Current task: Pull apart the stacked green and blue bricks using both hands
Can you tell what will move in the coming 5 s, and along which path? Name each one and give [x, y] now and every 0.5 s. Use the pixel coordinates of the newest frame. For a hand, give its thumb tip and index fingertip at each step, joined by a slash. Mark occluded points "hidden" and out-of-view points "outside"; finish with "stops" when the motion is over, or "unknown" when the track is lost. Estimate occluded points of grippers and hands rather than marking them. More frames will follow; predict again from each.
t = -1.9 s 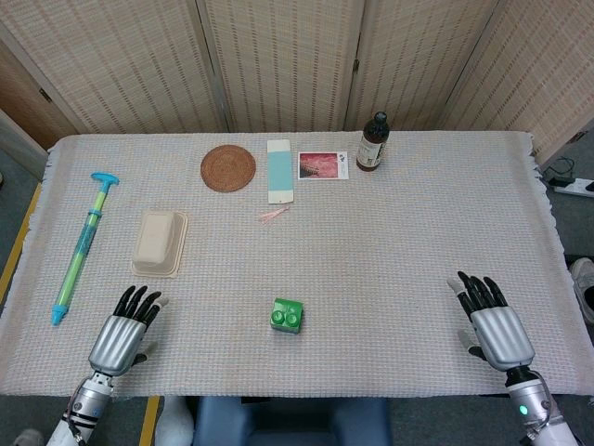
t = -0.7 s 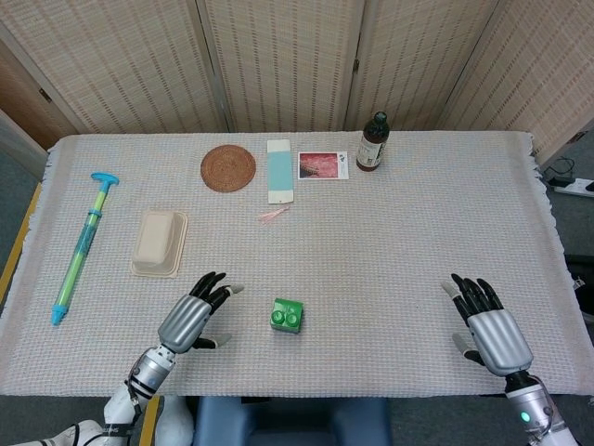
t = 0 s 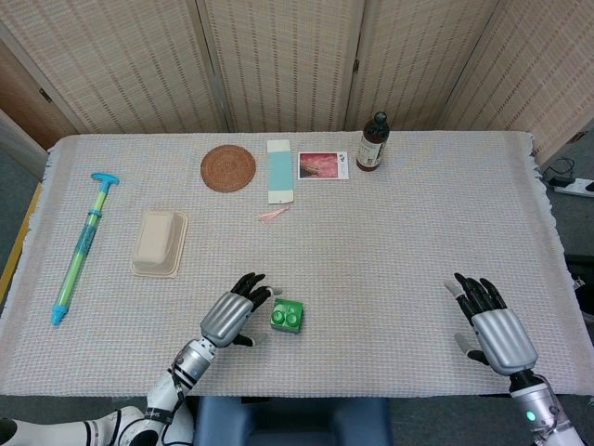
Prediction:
green brick: [287, 315] [287, 315] [285, 316] [278, 312] [268, 305] [264, 299] [264, 298] [266, 300] stops
blue brick: [288, 319] [288, 319] [286, 319] [281, 314] [276, 306] [274, 300] [274, 299] [277, 301] stops
left robot hand: [266, 334]/[282, 291] [277, 335]/[286, 296] [279, 332]/[287, 300] [272, 328]/[279, 297] [264, 322]/[269, 290] [260, 317]/[265, 284] [260, 315]/[265, 282] [263, 317]/[267, 283] stops
right robot hand: [456, 334]/[444, 282] [458, 331]/[447, 280] [459, 330]/[449, 278] [458, 328]/[447, 276] [425, 328]/[414, 278] [373, 319]/[364, 271] [333, 320]/[323, 271] [305, 322]/[294, 273] [292, 321]/[281, 276] [284, 321]/[273, 280] [280, 320]/[272, 283]

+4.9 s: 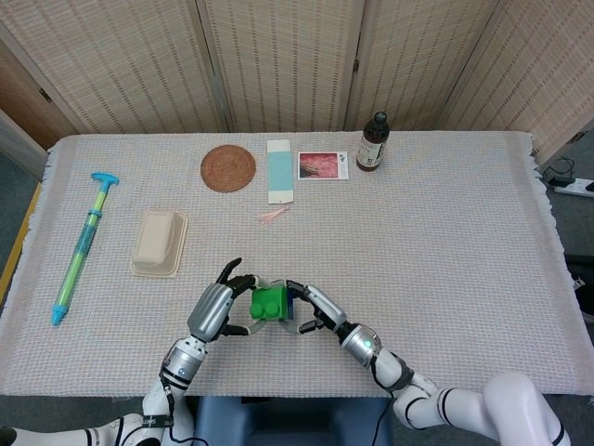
green brick: [269, 303] [269, 301] [270, 301] [271, 301] [272, 302] [270, 295] [247, 288] [226, 296] [220, 305] stops
blue brick: [280, 304] [280, 301] [281, 300] [283, 300] [284, 300] [285, 302] [298, 298] [332, 292] [353, 295] [337, 303] [328, 306]
left robot hand: [265, 321]/[270, 286] [265, 319]/[270, 285] [266, 319]/[270, 285] [267, 320]/[271, 286] [268, 320]/[272, 286] [266, 314]/[269, 280] [244, 307]/[245, 273] [224, 314]/[225, 281] [217, 322]/[217, 290] [217, 327]/[220, 284] [195, 335]/[204, 282]
right robot hand: [280, 321]/[272, 283] [279, 318]/[273, 282] [282, 317]/[274, 282] [284, 317]/[275, 282] [286, 317]/[277, 282] [290, 317]/[282, 283] [306, 313]/[294, 280] [341, 308]/[325, 276] [362, 310]/[346, 279] [373, 314]/[354, 273] [417, 309]/[398, 260]

